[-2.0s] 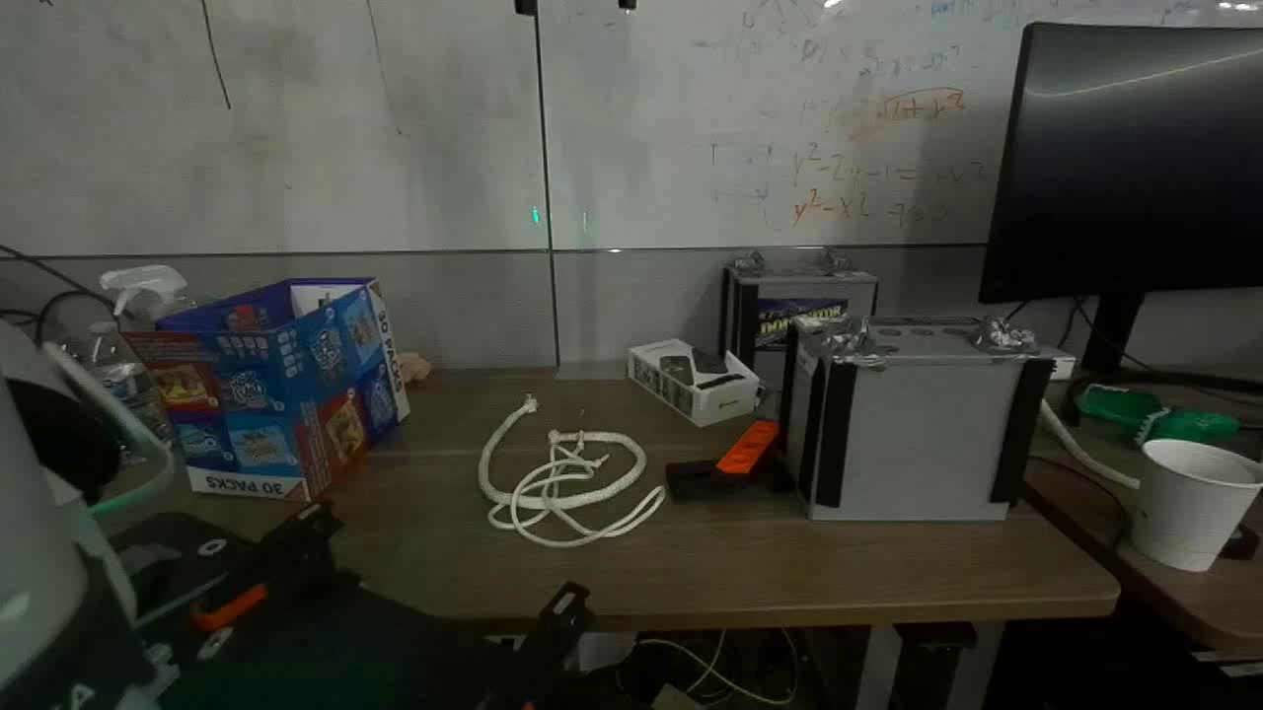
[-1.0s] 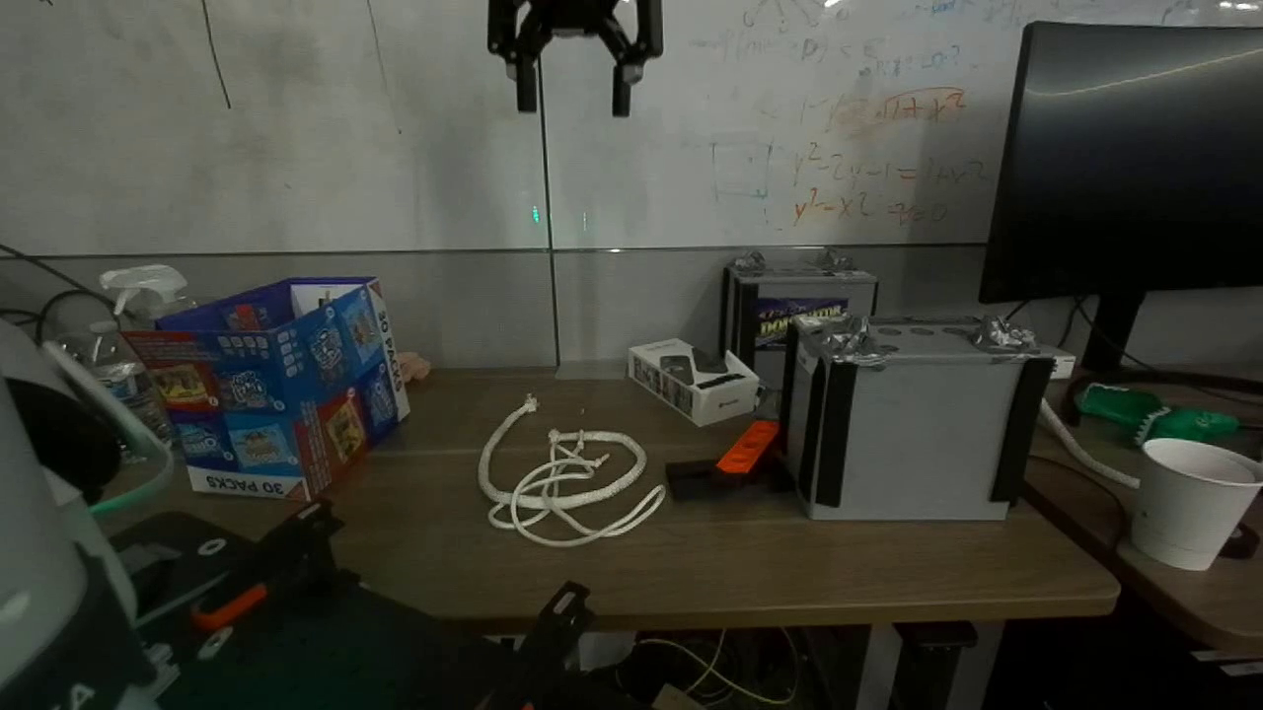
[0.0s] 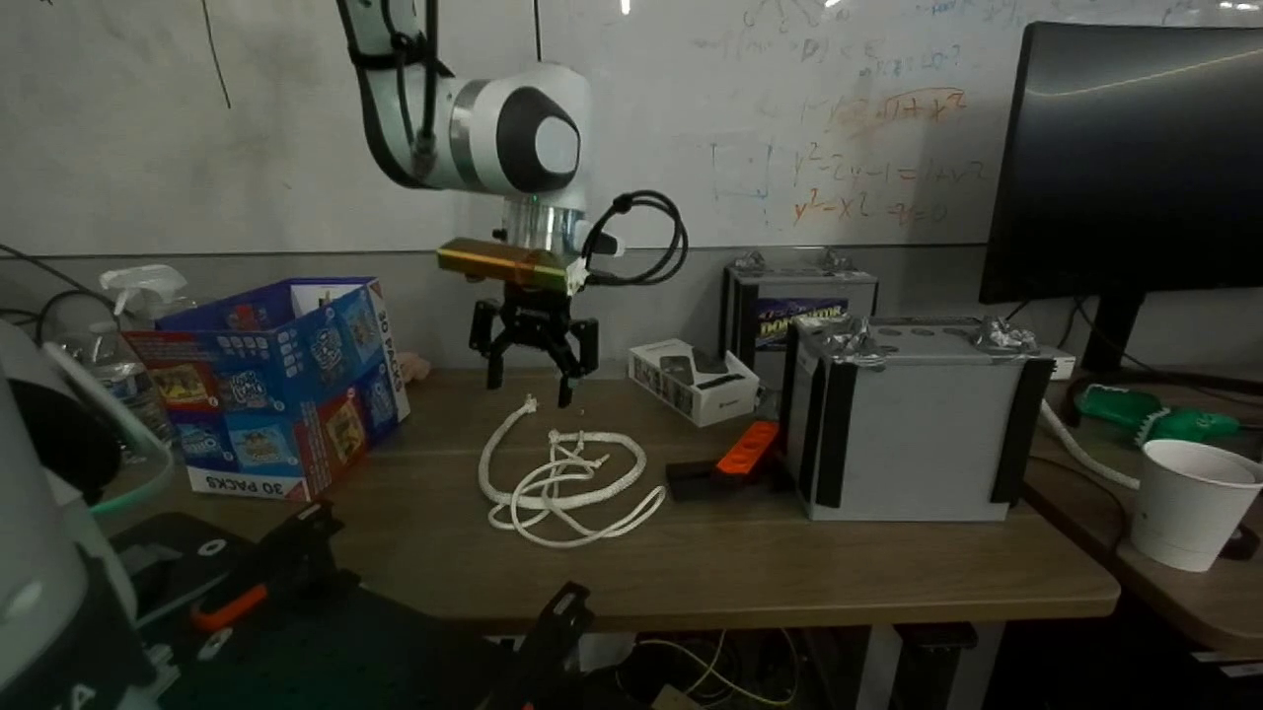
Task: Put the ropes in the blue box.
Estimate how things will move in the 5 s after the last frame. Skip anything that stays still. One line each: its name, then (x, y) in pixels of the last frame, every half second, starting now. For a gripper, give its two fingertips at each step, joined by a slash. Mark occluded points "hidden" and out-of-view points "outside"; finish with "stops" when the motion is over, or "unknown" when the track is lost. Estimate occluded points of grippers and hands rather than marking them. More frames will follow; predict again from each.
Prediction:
thin white rope: (570, 495) (570, 495) (570, 495) (570, 495) (570, 495) (570, 496) (570, 496) (552, 460) (460, 336) (369, 211) (287, 139)
gripper: (563, 404)/(497, 389) (566, 442)/(503, 426) (567, 465)/(508, 446) (585, 481)/(529, 461) (597, 482)/(541, 461) (592, 485)/(551, 468) (581, 479)/(572, 475) (561, 420)/(557, 419) (497, 281)/(493, 279) (412, 137)/(407, 135) (300, 52)/(294, 51)

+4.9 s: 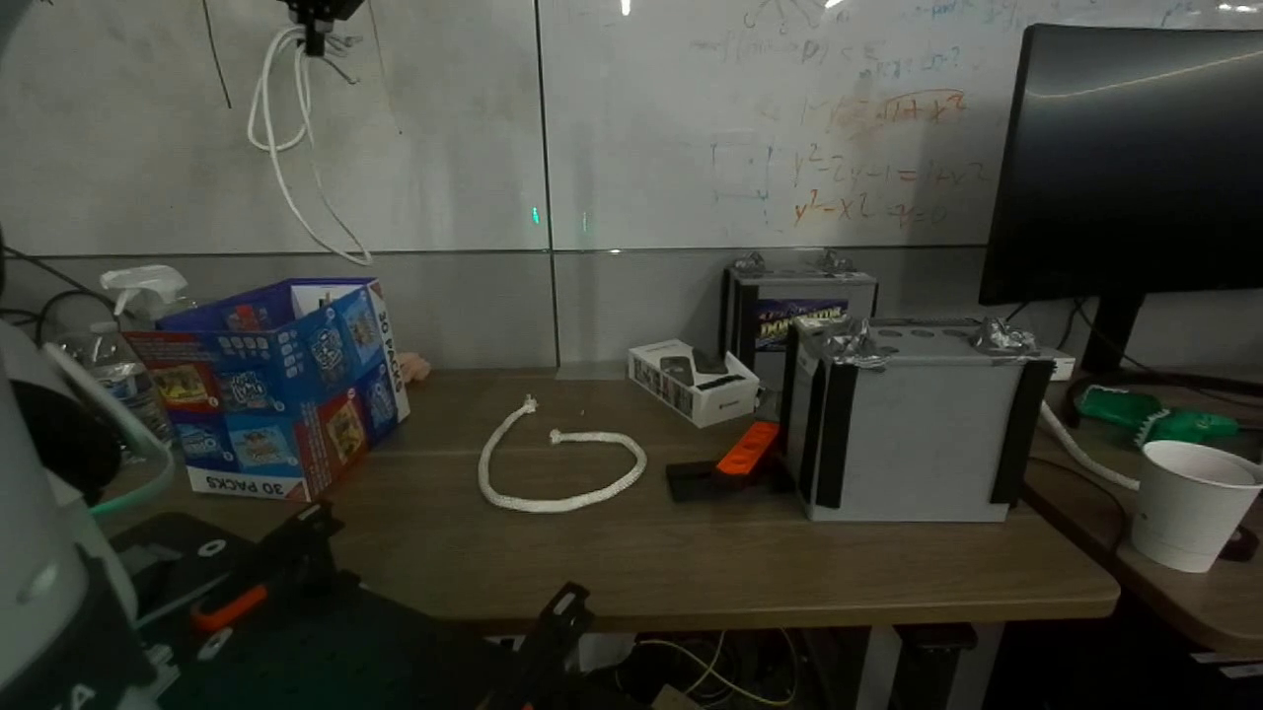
thin white rope: (298, 130) (269, 167) (279, 215) (254, 197) (229, 179) hidden hidden hidden hidden hidden hidden
gripper: (318, 55)/(313, 53) (287, 101)/(282, 99) (291, 155)/(286, 153) (256, 125)/(251, 124) (240, 111)/(235, 109) (253, 170)/(248, 168) (272, 200)/(262, 197) (316, 203)/(264, 188) (424, 203)/(362, 186) (527, 286)/(470, 271) (574, 384)/(520, 366)

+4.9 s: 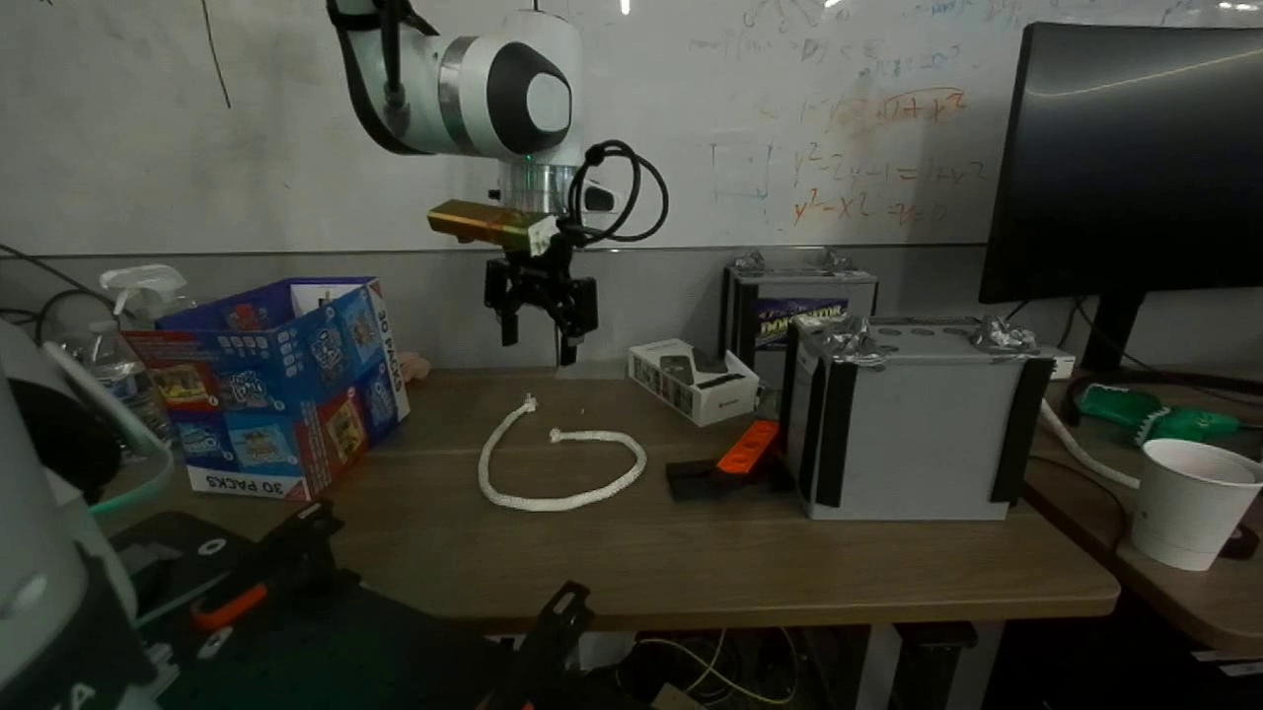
gripper: (567, 364)/(512, 346) (586, 428)/(534, 407) (593, 471)/(546, 443) (604, 490)/(560, 458) (620, 498)/(577, 465) (625, 498)/(582, 464) (628, 500)/(586, 466) (631, 501)/(589, 467) stops

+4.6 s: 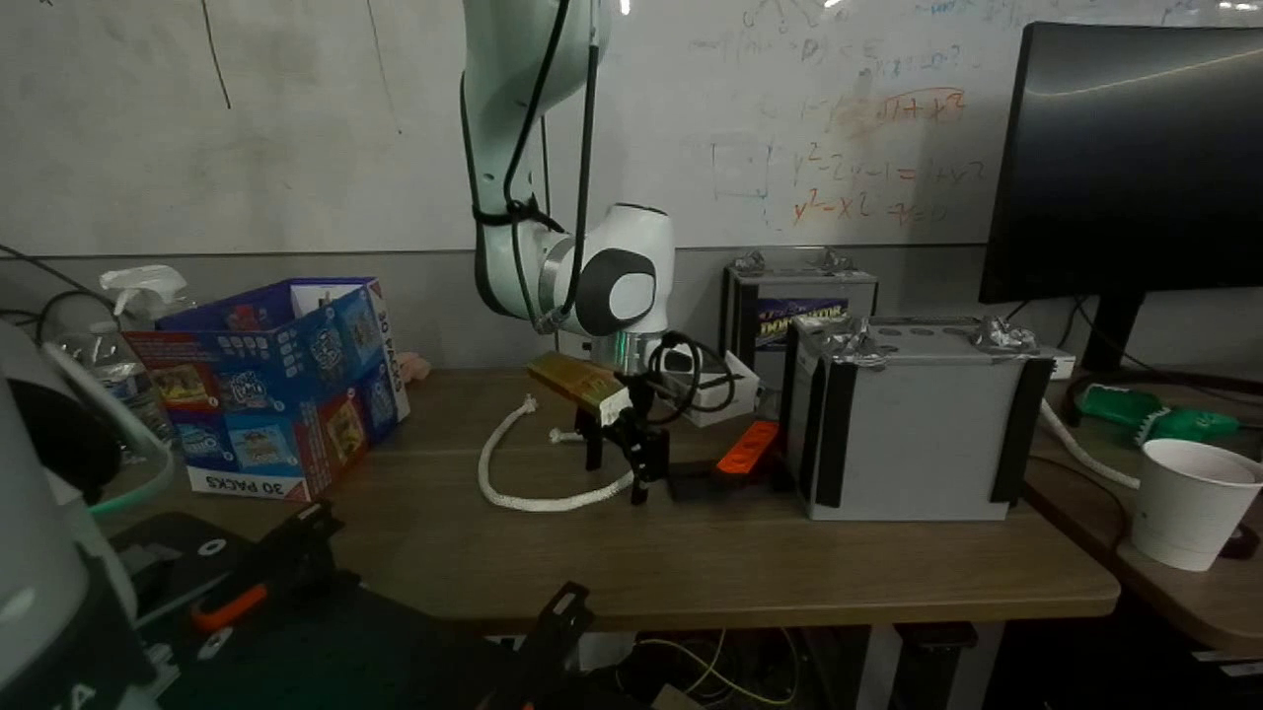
thick white braided rope: (558, 460) (556, 458) (554, 455) (552, 452) (538, 404) (464, 334) (388, 261) (321, 188) (255, 114) (243, 135) (232, 156)
gripper: (637, 501)/(594, 471) (637, 503)/(593, 474) (627, 496)/(602, 479) (618, 489)/(612, 484) (606, 387)/(599, 383) (513, 269)/(504, 266) (376, 147)/(366, 146) (290, 38)/(280, 38) outside outside (256, 23)/(248, 25)

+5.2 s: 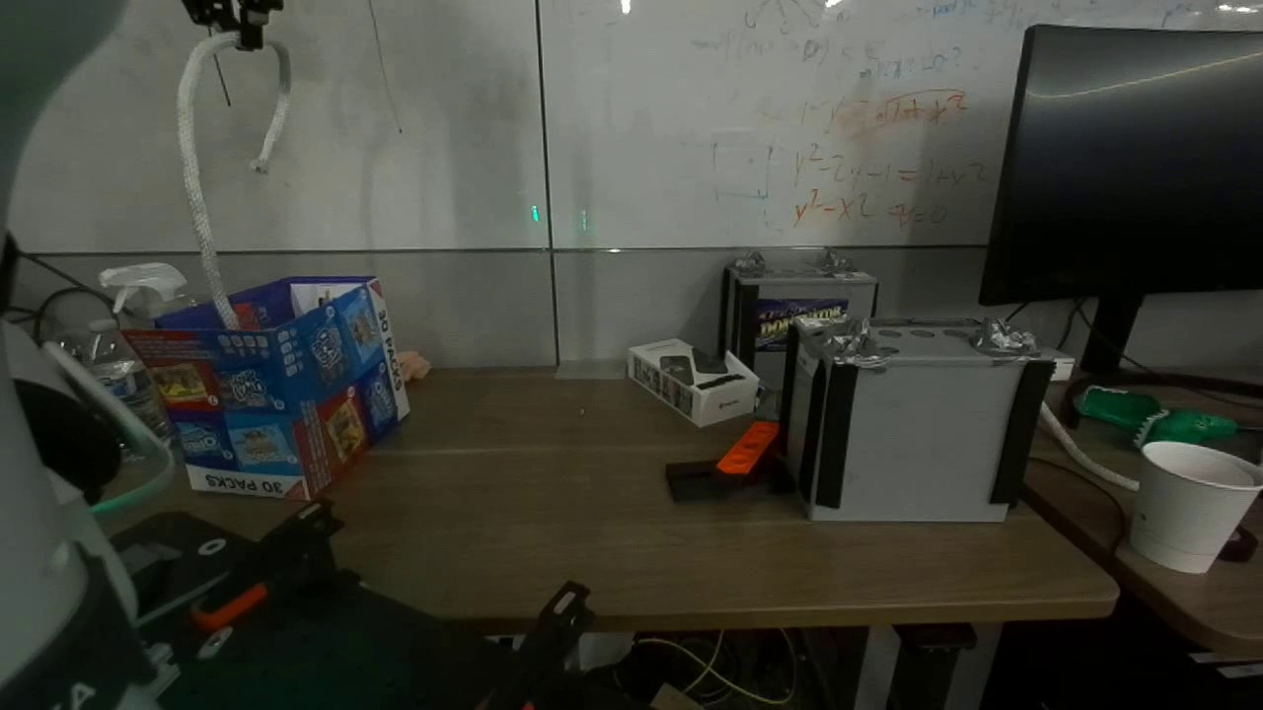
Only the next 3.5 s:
gripper: (261, 54)/(252, 57) (269, 102)/(260, 104) (279, 111)/(257, 116) (299, 98)/(247, 111) (390, 75)/(322, 91) (457, 55)/(369, 66) (483, 34)/(385, 49) (521, 26)/(415, 34)

